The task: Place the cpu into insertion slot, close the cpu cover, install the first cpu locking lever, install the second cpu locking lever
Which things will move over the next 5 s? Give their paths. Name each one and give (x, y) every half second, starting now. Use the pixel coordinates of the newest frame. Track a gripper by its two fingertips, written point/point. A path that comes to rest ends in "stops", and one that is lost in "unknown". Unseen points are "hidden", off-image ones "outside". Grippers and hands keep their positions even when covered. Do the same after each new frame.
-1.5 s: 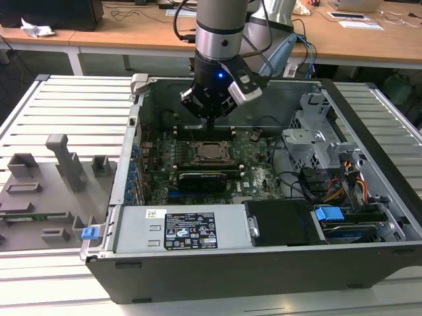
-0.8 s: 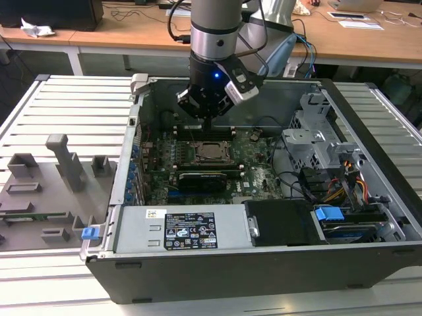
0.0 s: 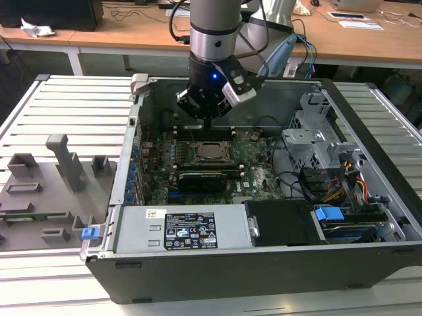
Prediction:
gripper: (207, 131)/(207, 131) (206, 131)/(206, 131) (205, 131)/(205, 131) (203, 131)/(202, 131) (198, 131)/(198, 132) (195, 132)/(195, 132) (192, 132)/(192, 132) (187, 132)/(186, 132) stops

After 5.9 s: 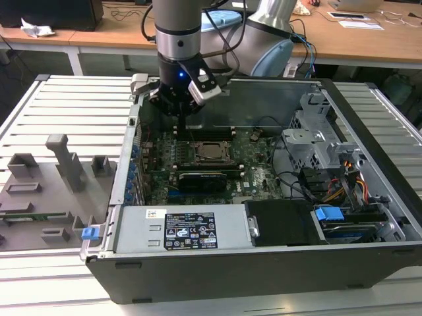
metal CPU locking lever: (191, 133) (191, 133) (192, 133) (193, 132) (197, 133) (201, 134) (206, 134) stops
gripper: (183, 128)/(182, 128) (184, 128)/(184, 128) (185, 128)/(185, 128) (186, 128)/(186, 128) (188, 128)/(188, 128) (201, 128)/(201, 128) (203, 127)/(202, 127) (204, 128)/(204, 128) stops

